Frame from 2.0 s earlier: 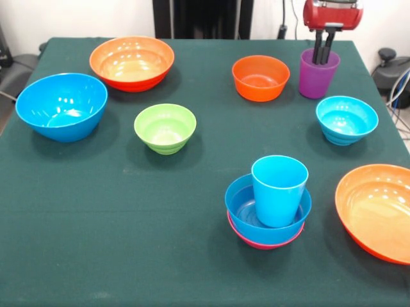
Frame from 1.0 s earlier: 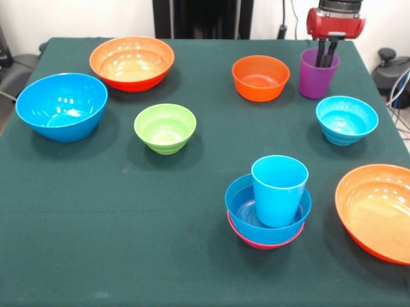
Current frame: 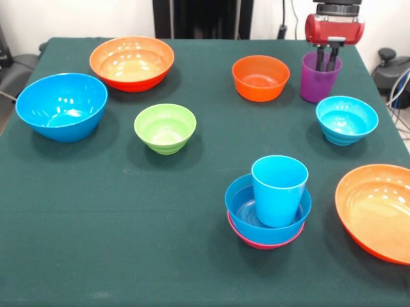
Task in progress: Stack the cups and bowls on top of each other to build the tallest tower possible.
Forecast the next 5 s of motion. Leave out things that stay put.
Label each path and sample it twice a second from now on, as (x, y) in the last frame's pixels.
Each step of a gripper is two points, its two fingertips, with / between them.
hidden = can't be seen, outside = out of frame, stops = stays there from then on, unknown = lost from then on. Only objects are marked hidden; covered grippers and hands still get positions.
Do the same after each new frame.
gripper: (329, 79)/(323, 79) (336, 80)/(317, 79) (337, 80)/(318, 79) (341, 78)/(322, 77) (356, 67)/(335, 67) (365, 60)/(342, 60) (344, 68)/(321, 67) (337, 68)/(315, 67) (340, 67)/(319, 67) (339, 69)/(318, 68) (341, 70)/(321, 70)

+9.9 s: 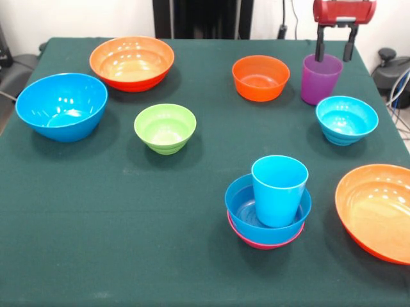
gripper: (346, 61)/(326, 61) (342, 65)/(322, 65) (351, 68)/(332, 69) (351, 68)/(332, 69) (349, 69)/(329, 69) (351, 53)/(329, 54) (347, 37)/(323, 38) (351, 38)/(328, 39) (358, 37)/(335, 38) (348, 25)/(321, 24) (331, 21)/(299, 20)

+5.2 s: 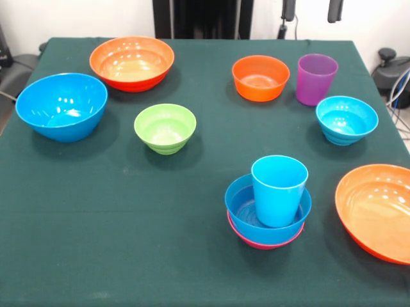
gripper: (332, 20)/(298, 19) (325, 36)/(289, 35) (250, 66)/(218, 64) (198, 72)/(167, 69) (216, 74)/(184, 72) (227, 88)/(197, 88) (223, 91)/(197, 91) (226, 93)/(202, 94) (237, 94)/(213, 95) (234, 103)/(210, 104) (235, 108)/(211, 110)

